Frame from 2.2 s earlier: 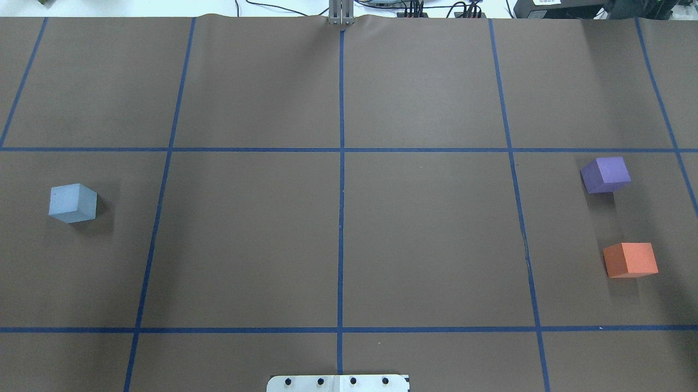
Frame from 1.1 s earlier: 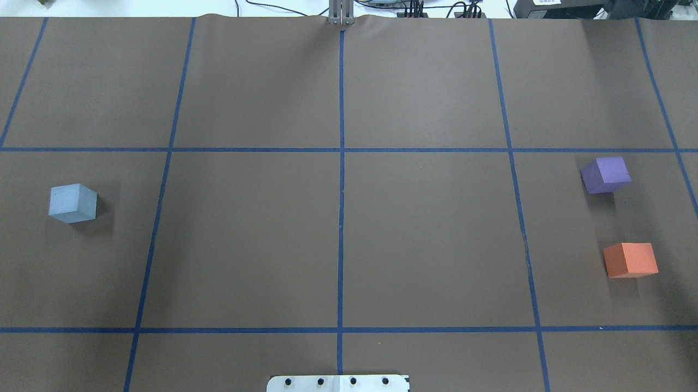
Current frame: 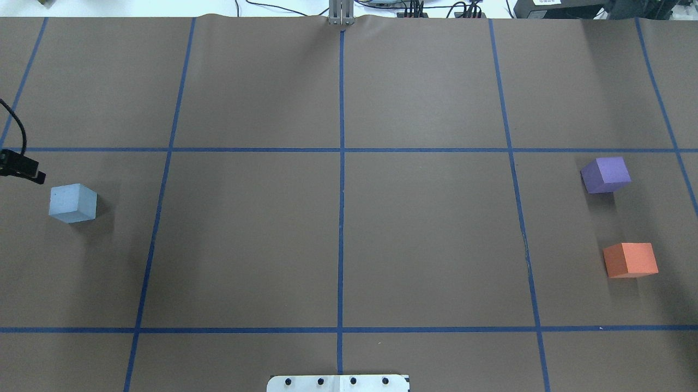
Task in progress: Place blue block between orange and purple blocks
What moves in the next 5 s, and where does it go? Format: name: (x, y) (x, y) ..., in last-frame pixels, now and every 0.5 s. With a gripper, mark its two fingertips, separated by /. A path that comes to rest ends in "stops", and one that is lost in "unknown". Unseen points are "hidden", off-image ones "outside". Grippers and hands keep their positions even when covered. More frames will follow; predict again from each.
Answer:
light blue block: (73, 203) (73, 203) (73, 203) (79, 200) (122, 195) (206, 191) (290, 186) (310, 190) (328, 195) (341, 198) (341, 198)
robot's left gripper: outside/(38, 178) (39, 195)/(82, 195) (44, 203)/(87, 203) (59, 205)/(96, 206) (96, 187)/(120, 188) (176, 162)/(200, 164) (277, 186)/(301, 187) (325, 198)/(349, 198) (323, 195)/(362, 197) (282, 163)/(329, 169) (131, 125)/(180, 140)
robot's right gripper: outside outside outside outside outside outside outside outside outside outside (637, 149)/(678, 148)

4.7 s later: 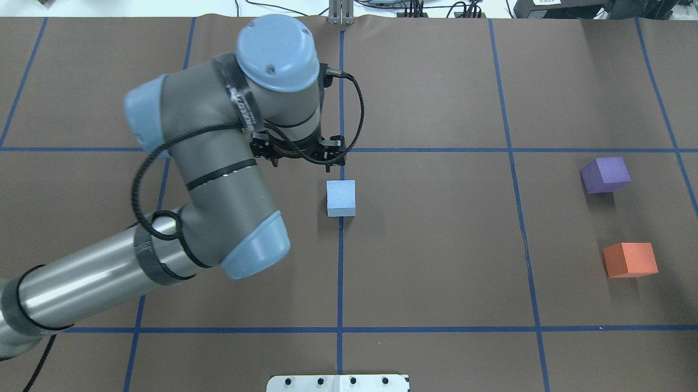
light blue block: (341, 198) (341, 198) (341, 198) (341, 198) (341, 198) (341, 198) (340, 198) (388, 180) (489, 169) (587, 182) (627, 201)
robot's left gripper: (241, 154)/(290, 162) (73, 109)/(121, 127) outside outside outside outside outside outside stops
robot's right gripper: outside (595, 145)/(637, 146) (445, 172)/(489, 179) (343, 190)/(387, 194) (319, 193)/(361, 192) (319, 204)/(358, 202) (323, 204)/(347, 203) (354, 189)/(379, 189) (464, 164)/(491, 164) (581, 188)/(608, 186) (603, 205)/(627, 206)

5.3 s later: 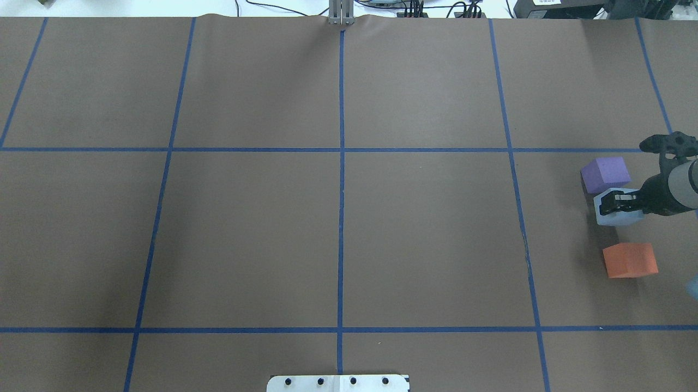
robot's right gripper: (595, 212)/(618, 213) (592, 220)/(615, 219) (590, 215)/(628, 213) (657, 194)/(697, 186) outside outside outside outside outside stops

